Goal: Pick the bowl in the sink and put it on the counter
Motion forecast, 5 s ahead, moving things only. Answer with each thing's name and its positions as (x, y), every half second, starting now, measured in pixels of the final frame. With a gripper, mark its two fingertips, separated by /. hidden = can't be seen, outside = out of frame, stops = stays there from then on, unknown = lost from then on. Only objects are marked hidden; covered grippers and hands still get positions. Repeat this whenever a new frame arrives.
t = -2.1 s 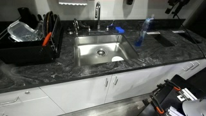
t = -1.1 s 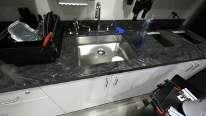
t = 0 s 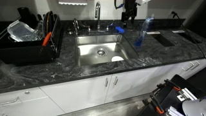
gripper: (132, 24)/(126, 28) (132, 24)/(125, 28) (132, 32)/(123, 34) (127, 40)/(117, 40) (123, 47)/(113, 48) (122, 52)/(113, 52) (122, 53)/(112, 53) (120, 53)/(111, 53) (118, 56)/(109, 55) (117, 60)/(108, 59) (114, 61)/(106, 60)

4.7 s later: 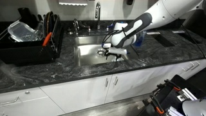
white bowl: (117, 61) (117, 61) (116, 61) (116, 58) (118, 54) (123, 46) (129, 45) (132, 45) (138, 44) (141, 45) (145, 45)
gripper: (116, 60)/(107, 59) (113, 62)/(106, 61) (111, 62)/(109, 61) (110, 59)/(110, 58) (113, 54)/(112, 54) (117, 47)/(116, 47) (123, 45)/(122, 45) (125, 46)/(124, 46) (131, 45)/(130, 45) (134, 47)/(133, 48) (138, 44)/(137, 44)

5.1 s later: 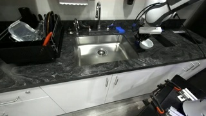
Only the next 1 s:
gripper: (139, 44)/(138, 44) (142, 45)/(141, 45) (143, 48)/(141, 48)

